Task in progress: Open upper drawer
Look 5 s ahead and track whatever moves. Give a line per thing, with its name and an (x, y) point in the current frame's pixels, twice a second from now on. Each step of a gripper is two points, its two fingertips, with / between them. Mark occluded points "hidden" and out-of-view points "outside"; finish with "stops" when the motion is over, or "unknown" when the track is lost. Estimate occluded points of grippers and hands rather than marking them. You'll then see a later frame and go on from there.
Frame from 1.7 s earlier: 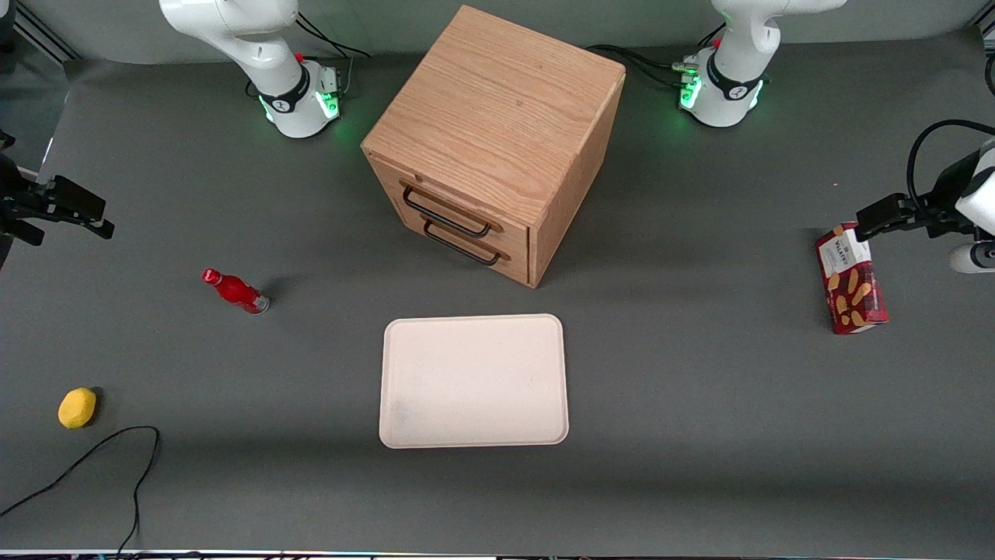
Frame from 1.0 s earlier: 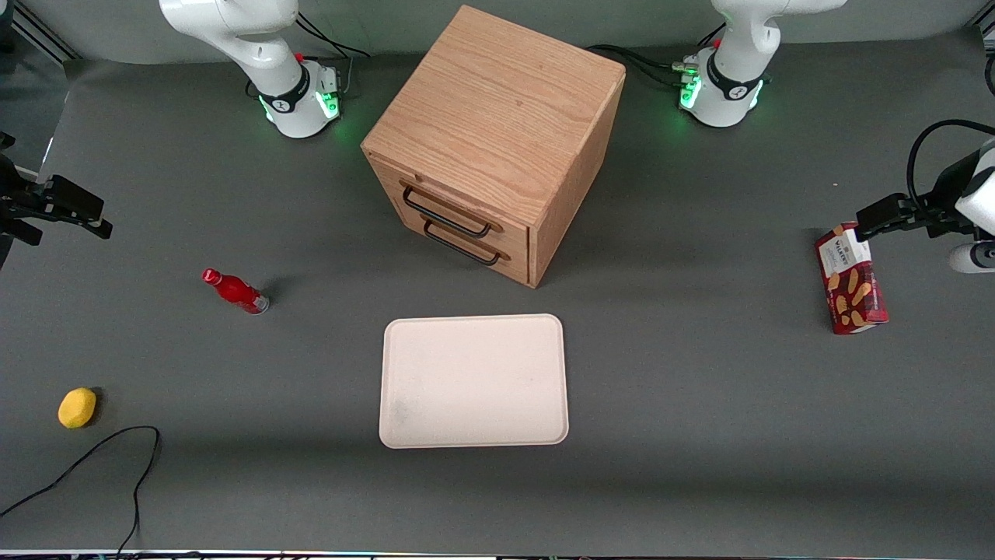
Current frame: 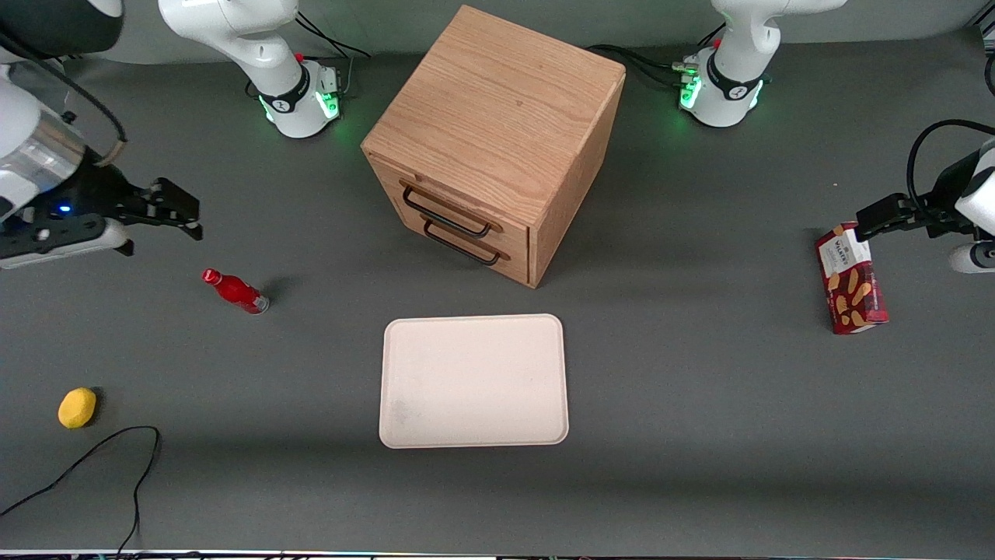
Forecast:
gripper: (128, 248)/(191, 236) (251, 252)/(309, 224) (347, 231)/(396, 195) (375, 226)/(417, 183) (395, 224)/(433, 182) (386, 233)/(419, 188) (391, 227)/(421, 181) (389, 230)/(418, 182) (397, 230)/(427, 185) (410, 226)/(438, 178) (410, 231)/(435, 183)

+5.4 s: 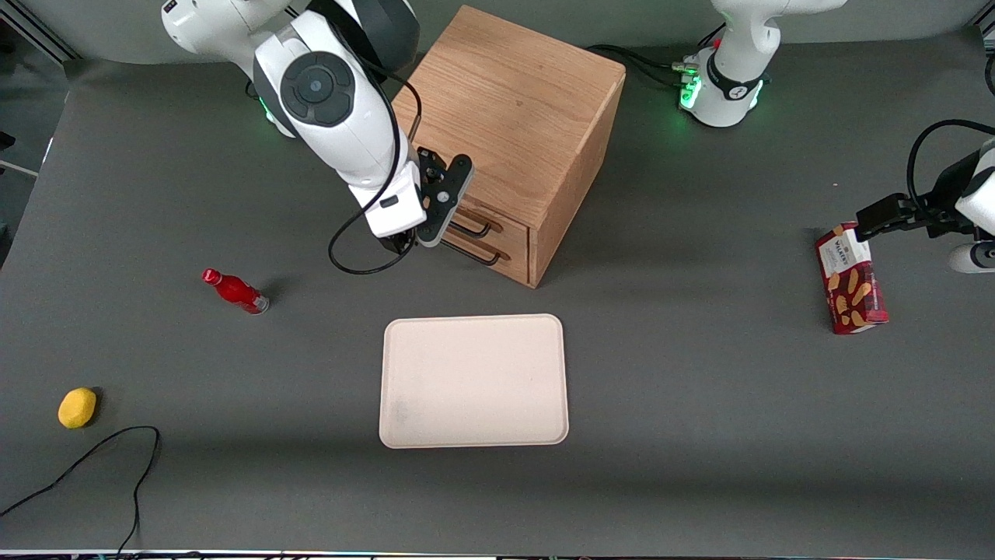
wooden upper drawer with black handle: (493, 140) (493, 140) (493, 140) (493, 140) (493, 140) (491, 142) (489, 145) (484, 154) (477, 165) (471, 174) (465, 184)
gripper: (413, 241)/(438, 193) (417, 252)/(442, 206) (418, 259)/(442, 215) (420, 261)/(444, 217) (421, 262)/(445, 220) (421, 266)/(444, 224) (418, 269)/(443, 227) (413, 274)/(439, 233) (404, 284)/(432, 243) (396, 294)/(425, 254) (386, 307)/(416, 267)

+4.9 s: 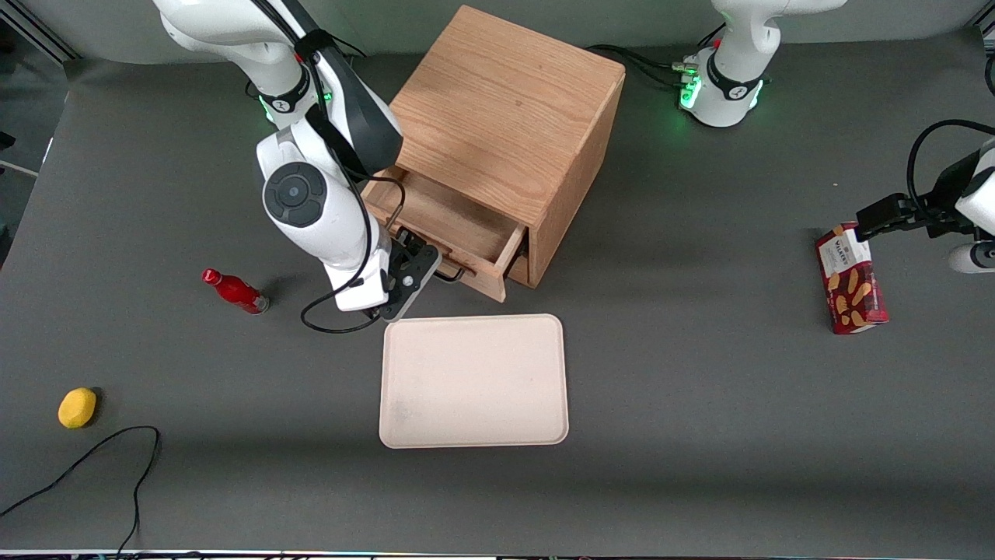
wooden upper drawer with black handle: (466, 182) (458, 194) (449, 210) (442, 222) (436, 230) (432, 238) (427, 246) (422, 253) (418, 260) stops
gripper: (388, 305)/(418, 265) (376, 317)/(407, 276) (366, 333)/(398, 292) (359, 341)/(392, 300) (349, 349)/(384, 309) (346, 354)/(381, 315) (339, 364)/(375, 325) (332, 371)/(369, 332) (327, 377)/(364, 338) (320, 373)/(359, 333) (306, 365)/(346, 323)

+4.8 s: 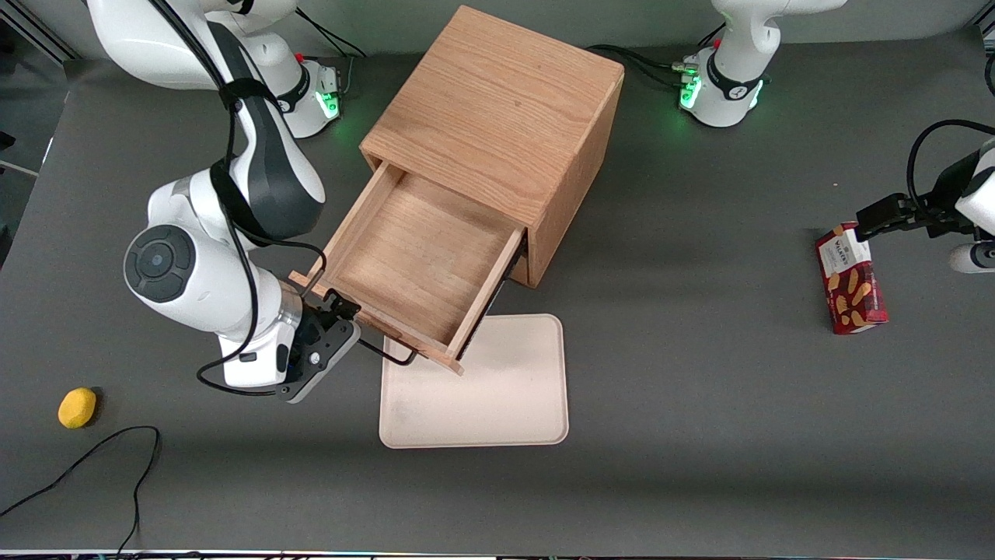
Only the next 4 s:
gripper: (315, 369)/(354, 328) (275, 358)/(322, 314) (207, 330)/(265, 284) (105, 281)/(176, 250) (66, 235)/(135, 216) (35, 230)/(100, 221) (44, 234)/(107, 232) (51, 248)/(111, 248) (55, 249)/(116, 248)

